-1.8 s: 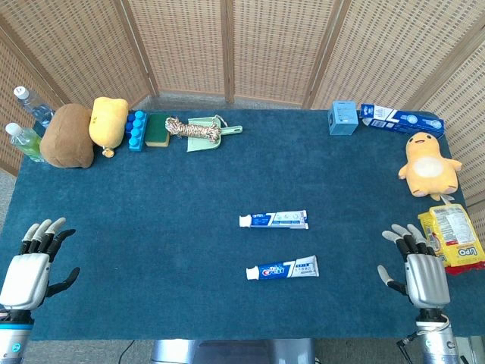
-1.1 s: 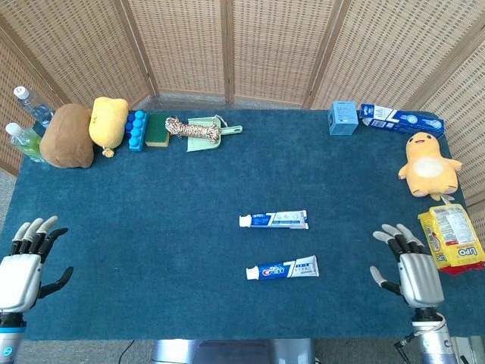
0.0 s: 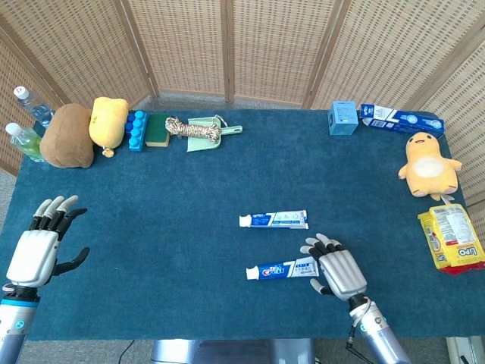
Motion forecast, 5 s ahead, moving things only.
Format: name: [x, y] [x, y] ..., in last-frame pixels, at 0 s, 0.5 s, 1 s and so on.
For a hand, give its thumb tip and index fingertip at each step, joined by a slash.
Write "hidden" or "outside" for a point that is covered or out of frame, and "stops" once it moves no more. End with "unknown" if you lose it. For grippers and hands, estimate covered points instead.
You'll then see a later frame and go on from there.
blue Crest toothpaste tube: [283, 269] [283, 269] [283, 269] [280, 269] [278, 269] [280, 268] [285, 263] [280, 265] [275, 267] [271, 266] [263, 269]
left robot hand: [88, 249]/[86, 209] [86, 249]/[84, 211] [83, 249]/[82, 211] [80, 250]/[78, 212] [77, 252]/[74, 213] [82, 252]/[80, 214] [101, 253]/[104, 215] [138, 257]/[147, 221] [172, 259]/[187, 225] [196, 256]/[214, 227] [207, 257]/[226, 230]
right robot hand: [311, 281]/[301, 249] [307, 281]/[296, 253] [297, 279]/[288, 255] [291, 279]/[285, 259] [287, 278]/[283, 262] [287, 276]/[287, 261] [292, 272]/[292, 256] [288, 274]/[288, 257] [283, 276]/[283, 259] [280, 275]/[279, 259] [273, 278]/[271, 260]

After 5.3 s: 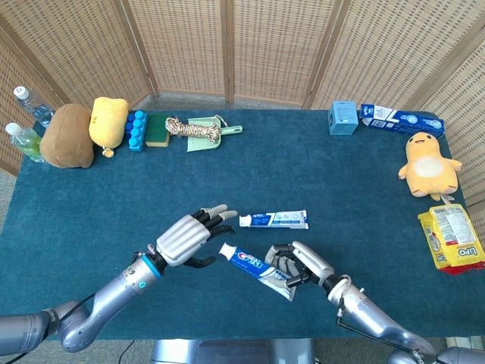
blue Crest toothpaste tube: [259, 270] [256, 272] [256, 274] [257, 273] [259, 273] [261, 272] [263, 273] [266, 270] [284, 266] [301, 261] [305, 259]
left robot hand: [214, 258]/[234, 232] [221, 258]/[236, 239] [221, 259]/[234, 243] [222, 258]/[230, 246] [221, 257]/[228, 245] [219, 254]/[226, 244] [221, 250]/[227, 246] [214, 246]/[222, 242] [158, 226]/[168, 217] [113, 222]/[123, 212] [89, 226]/[99, 215]
right robot hand: [268, 279]/[267, 261] [265, 281]/[263, 263] [264, 283]/[263, 265] [265, 282]/[264, 265] [267, 282]/[266, 265] [270, 281]/[269, 265] [271, 280]/[271, 264] [273, 277]/[273, 262] [290, 272]/[290, 258] [307, 268]/[303, 249] [309, 260]/[305, 232]

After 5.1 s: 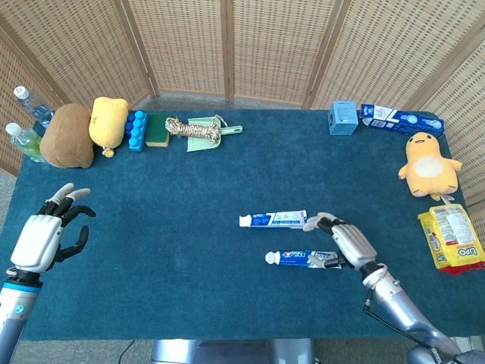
blue and white toothpaste tube: [274, 220] [274, 220] [274, 220] [274, 220] [274, 220] [271, 220] [266, 221] [269, 223] [274, 229] [273, 236] [265, 245]
left robot hand: [86, 227]/[95, 215] [83, 228]/[92, 217] [83, 228]/[92, 217] [83, 229]/[92, 218] [82, 229]/[91, 218] [80, 231]/[89, 219] [78, 233]/[87, 220] [81, 234]/[91, 221] [117, 233]/[127, 219] [164, 235]/[176, 216] [192, 237]/[206, 217]
right robot hand: [309, 258]/[305, 228] [290, 247]/[282, 211] [276, 235]/[271, 209] [280, 230]/[275, 208] [281, 229]/[278, 210] [277, 229]/[275, 212] [271, 230]/[272, 214] [269, 232]/[272, 216] [274, 238]/[278, 221] [275, 246]/[278, 228] [269, 255]/[271, 236]

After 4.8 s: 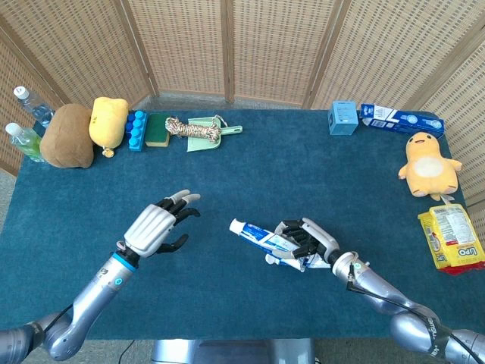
blue and white toothpaste tube: [269, 242] [259, 249] [252, 251] [249, 253] [248, 254] [250, 252] [251, 249] [252, 246] [256, 240] [263, 230] [276, 224]
left robot hand: [186, 235]/[199, 215] [201, 240]/[216, 219] [207, 243]/[221, 224] [210, 244]/[221, 230] [210, 244]/[217, 232] [210, 244]/[216, 232] [210, 243]/[216, 232] [208, 241]/[212, 233] [206, 244]/[206, 240] [185, 242]/[182, 239] [136, 233]/[133, 229]
right robot hand: [273, 252]/[275, 233] [263, 259]/[265, 240] [257, 261]/[257, 242] [253, 263]/[254, 243] [253, 263]/[254, 244] [255, 261]/[256, 242] [257, 258]/[258, 241] [259, 254]/[261, 238] [262, 246]/[265, 232] [268, 237]/[274, 223] [280, 230]/[285, 217]

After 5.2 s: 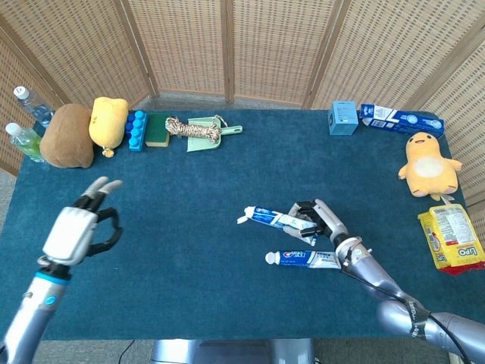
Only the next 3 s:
blue and white toothpaste tube: [280, 221] [293, 223] [297, 218] [297, 227] stops
left robot hand: [120, 230]/[116, 226] [61, 239]/[56, 238] [51, 242]/[45, 241] [56, 252]/[50, 251] [58, 266]/[52, 260] [57, 277]/[53, 244] [55, 278]/[51, 244]
right robot hand: [284, 228]/[289, 215] [298, 228]/[297, 215] [311, 219]/[311, 204] [341, 216]/[339, 199] [368, 239]/[365, 225] [385, 261]/[385, 245] [385, 264]/[386, 246]

